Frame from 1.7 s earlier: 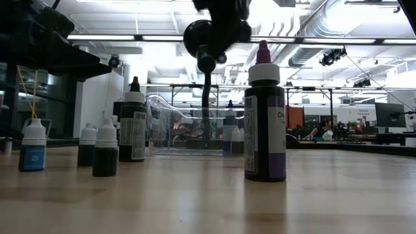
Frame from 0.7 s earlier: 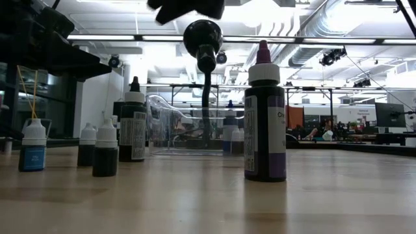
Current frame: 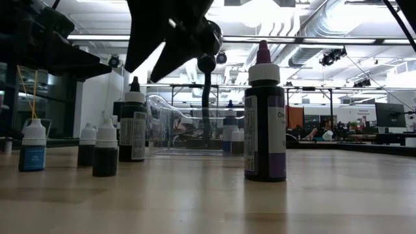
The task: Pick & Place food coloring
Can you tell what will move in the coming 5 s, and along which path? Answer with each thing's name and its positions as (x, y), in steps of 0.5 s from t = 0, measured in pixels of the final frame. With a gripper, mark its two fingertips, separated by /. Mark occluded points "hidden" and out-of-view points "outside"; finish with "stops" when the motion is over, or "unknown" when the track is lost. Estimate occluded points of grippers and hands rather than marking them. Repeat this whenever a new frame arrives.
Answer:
large bottle with black nozzle: (133, 124) (133, 124) (133, 124) (133, 124) (133, 124) (129, 124) (127, 80) (151, 76) (176, 73) (195, 83) (186, 105)
robot's right gripper: (129, 72)/(151, 80) (122, 97)/(147, 102) (118, 95)/(143, 100) (122, 99)/(142, 103) (126, 100)/(138, 102) (122, 97)/(133, 100) (123, 51)/(134, 57) outside (189, 25)/(196, 27) (187, 64)/(194, 65) (180, 88)/(187, 89)

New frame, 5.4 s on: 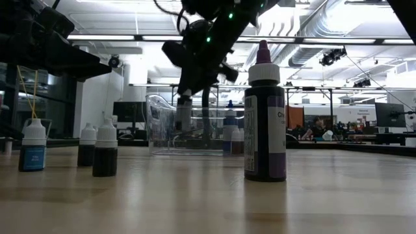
large bottle with black nozzle: (184, 110) (180, 116) (177, 122) (178, 127) stops
robot's right gripper: (179, 92)/(186, 94) (175, 104)/(183, 105) (174, 107)/(181, 108) (171, 113)/(178, 114) (170, 113)/(181, 114) (161, 100)/(175, 104) (179, 67)/(192, 70) (178, 0)/(185, 15) outside (137, 23)/(139, 50) (114, 85)/(122, 101)

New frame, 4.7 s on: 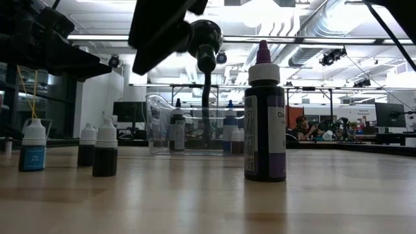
small dark green dropper bottle: (105, 150) (105, 150) (105, 150) (105, 150) (105, 150) (112, 107) (120, 54) (127, 1) (162, 22) (186, 39) (195, 50)
robot's right gripper: (136, 49)/(138, 72) (103, 101)/(113, 113) (100, 129)/(112, 132) (100, 141)/(112, 141) (103, 141)/(111, 142) (104, 140)/(108, 141) (101, 72)/(104, 75) outside (163, 9)/(166, 11) (186, 36)/(189, 37) (194, 40)/(196, 41)

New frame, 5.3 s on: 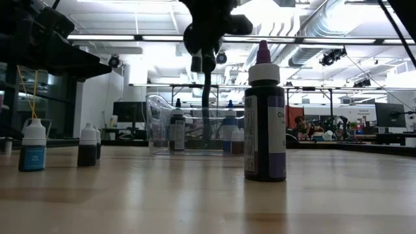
small dark green dropper bottle: (197, 58) (208, 94) (207, 120) (203, 136) (201, 140) stops
robot's right gripper: (196, 52)/(199, 53) (206, 90)/(209, 91) (208, 112)/(211, 113) (201, 126)/(205, 127) (197, 137)/(200, 137) (195, 137)/(203, 138) (195, 130)/(206, 131) (192, 93)/(207, 97) (189, 43)/(202, 51) (187, 4)/(193, 26) outside

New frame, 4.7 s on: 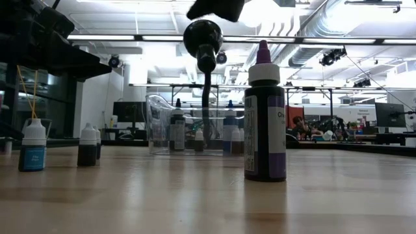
robot's right gripper: outside/(188, 16) outside (107, 43)/(111, 51) (71, 64)/(81, 69) (29, 74)/(47, 80) (36, 102)/(54, 105) (34, 126)/(54, 125) (28, 129)/(50, 128) (20, 135)/(44, 134) (23, 138)/(47, 137) (28, 137)/(43, 137)

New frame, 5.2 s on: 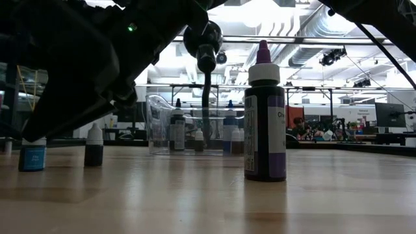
small blue-label dropper bottle: (33, 148) (29, 148) (22, 129) (69, 81) (129, 27) (168, 27) (194, 62) (213, 95) (218, 121) (216, 132) (216, 135)
robot's right gripper: (27, 137)/(41, 137) (24, 132)/(32, 133) (19, 123)/(24, 124) (47, 28)/(51, 32) outside (177, 18)/(179, 21) (195, 45)/(197, 47) (211, 93)/(213, 94) (216, 112)/(219, 112) (214, 126)/(217, 126) (214, 127)/(218, 128)

